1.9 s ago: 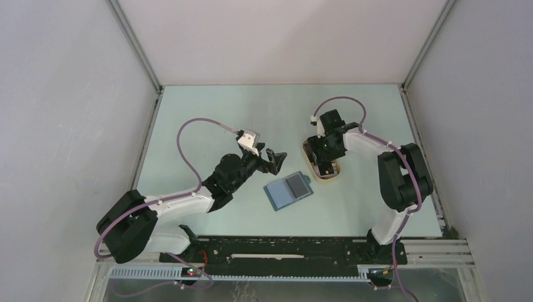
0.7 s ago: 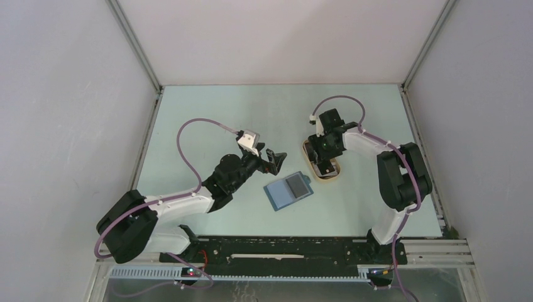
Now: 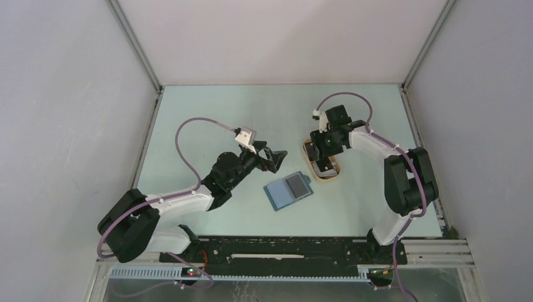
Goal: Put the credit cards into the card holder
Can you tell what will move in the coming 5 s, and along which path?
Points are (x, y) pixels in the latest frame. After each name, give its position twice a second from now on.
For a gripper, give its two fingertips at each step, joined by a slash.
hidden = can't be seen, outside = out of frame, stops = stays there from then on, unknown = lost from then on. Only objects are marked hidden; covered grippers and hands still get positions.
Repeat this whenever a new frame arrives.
black credit card: (324, 164) (320, 162) (316, 161) (312, 163) (311, 164) (304, 168) (296, 178) (292, 191) stops
robot's left gripper: (267, 142)/(285, 151) (279, 154)/(287, 152) (291, 148)/(295, 144) (295, 148)/(297, 146) (301, 150)/(301, 149) (300, 155)/(300, 155) (286, 167)/(286, 167) (287, 180)/(287, 180) (284, 178)/(288, 185) (272, 184)/(277, 198) (284, 189)/(286, 195)
robot's right gripper: (316, 158)/(326, 155) (312, 152)/(322, 149) (305, 156)/(314, 151) (301, 158)/(310, 152) (300, 158)/(308, 152) (297, 163)/(311, 151) (304, 176)/(309, 160) (294, 188)/(294, 182) (292, 190)/(292, 190) (295, 186)/(295, 186) (296, 183)/(296, 183)

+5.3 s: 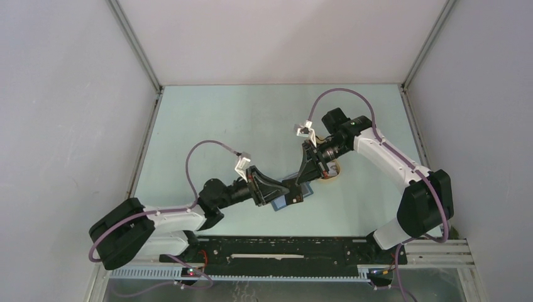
black credit card: (292, 192) (291, 192) (283, 189) (283, 192) (283, 188) (282, 185) (282, 186) (282, 186) (283, 188) stops
robot's left gripper: (288, 186)/(289, 189) (288, 187)/(288, 187) (278, 185)/(278, 185) (279, 188)/(279, 188) (278, 185)/(278, 185) (279, 182)/(279, 182) (279, 182)/(279, 182) (279, 183)/(279, 183) (278, 186)/(278, 186) stops
robot's right gripper: (296, 183)/(296, 183) (302, 181)/(301, 174) (302, 174)/(302, 174) (301, 182)/(301, 182) (304, 182)/(304, 182) stops

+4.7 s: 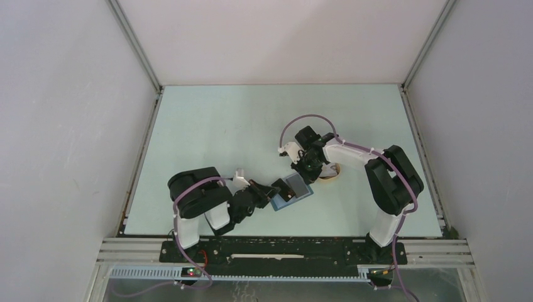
black credit card: (284, 190) (286, 191) (288, 191) (289, 192) (291, 193) (293, 194) (294, 194) (296, 194) hidden hidden hidden
robot's left gripper: (280, 188)/(280, 188) (283, 188)/(283, 188) (284, 190)/(284, 190) (286, 191)/(286, 191) (287, 191)/(287, 191) (289, 191)/(289, 191) stops
robot's right gripper: (307, 184)/(307, 184) (307, 183)/(307, 183) (306, 183)/(306, 183) (306, 184)/(306, 184) (307, 184)/(307, 184) (307, 184)/(307, 184) (301, 182)/(301, 182) (292, 204)/(292, 204) (288, 202)/(288, 202) (289, 203)/(289, 203) (291, 199)/(291, 199)

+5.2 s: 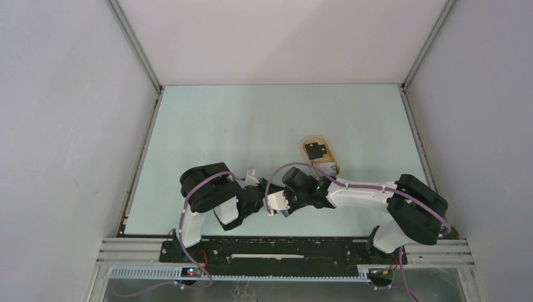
black credit card: hidden hidden hidden hidden hidden (305, 179) (305, 179) (302, 182) (295, 187) stops
robot's left gripper: (291, 191)/(292, 190) (291, 191)/(292, 190) (292, 191)/(292, 190) (292, 191)/(292, 191) (292, 191)/(292, 191) (290, 183)/(290, 183) (265, 173)/(272, 173) (264, 180)/(276, 180) (277, 188)/(280, 188) (283, 185)/(284, 185) (284, 185)/(285, 184)
robot's right gripper: (293, 197)/(293, 197) (296, 193)/(296, 193) (298, 190)/(298, 190) (299, 188)/(299, 188) (301, 182)/(301, 182) (304, 176)/(304, 176) (314, 174)/(314, 174) (314, 176)/(314, 176) (306, 189)/(306, 189) stops

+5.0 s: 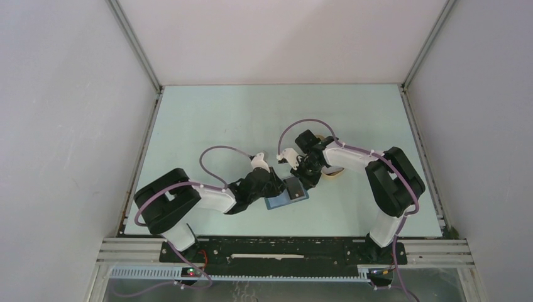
robot's left gripper: (284, 185)/(286, 185) (286, 184)/(288, 184) (288, 183)/(290, 183) (281, 176)/(285, 177) (261, 146)/(282, 154) (279, 142)/(296, 158) (280, 147)/(296, 163) stops
robot's right gripper: (306, 188)/(306, 188) (306, 188)/(306, 188) (307, 188)/(307, 188) (313, 179)/(313, 179) (323, 159)/(330, 136) (323, 158)/(321, 139) (316, 143)/(320, 135) (315, 144)/(324, 142) (316, 147)/(324, 146) stops

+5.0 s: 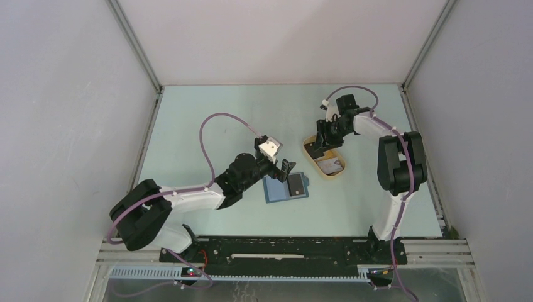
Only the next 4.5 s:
black credit card: (315, 150) (313, 151) (311, 151) (310, 151) (309, 151) (310, 151) (316, 145) (324, 140) (319, 158) (317, 160)
robot's left gripper: (277, 148)/(294, 162) (277, 148)/(294, 162) (277, 148)/(294, 162) (277, 149)/(294, 163) (277, 149)/(294, 163) (277, 149)/(294, 163) (276, 144)/(294, 157) (279, 156)/(288, 170) (275, 156)/(282, 172) (281, 157)/(288, 174)
robot's right gripper: (315, 150)/(322, 150) (314, 150)/(322, 150) (310, 148)/(317, 149) (306, 145)/(312, 147) (307, 146)/(312, 148) (310, 149)/(310, 149) (319, 142)/(319, 142) (331, 140)/(331, 140) (324, 157)/(324, 157) (321, 159)/(321, 159)

